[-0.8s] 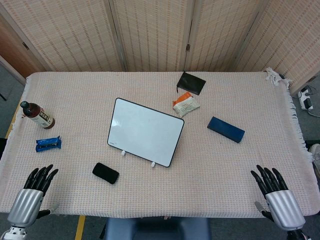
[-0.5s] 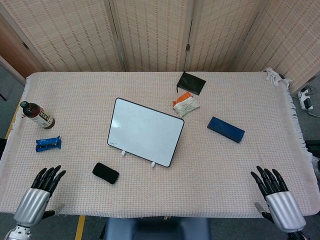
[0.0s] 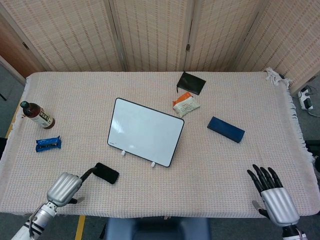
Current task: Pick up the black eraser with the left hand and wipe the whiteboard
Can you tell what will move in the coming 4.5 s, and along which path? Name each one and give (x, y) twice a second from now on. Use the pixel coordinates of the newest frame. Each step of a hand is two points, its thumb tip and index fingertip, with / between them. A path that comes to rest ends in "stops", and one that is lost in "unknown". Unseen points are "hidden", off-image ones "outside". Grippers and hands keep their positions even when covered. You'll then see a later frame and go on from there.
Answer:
black eraser: (106, 173) (106, 173) (106, 173) (105, 174) (111, 163) (126, 149) (136, 142) (139, 141) stops
left robot hand: (83, 198)/(96, 169) (93, 188)/(106, 165) (99, 184)/(111, 164) (101, 182)/(111, 163) (108, 172)/(116, 152) (123, 159)/(128, 140) (134, 153)/(139, 134) (137, 151)/(143, 132) stops
right robot hand: (253, 201)/(247, 170) (254, 198)/(249, 167) (256, 197)/(252, 166) (256, 196)/(252, 166) (256, 197)/(253, 166) (258, 196)/(256, 165) (260, 195)/(258, 164) (261, 195)/(260, 163) stops

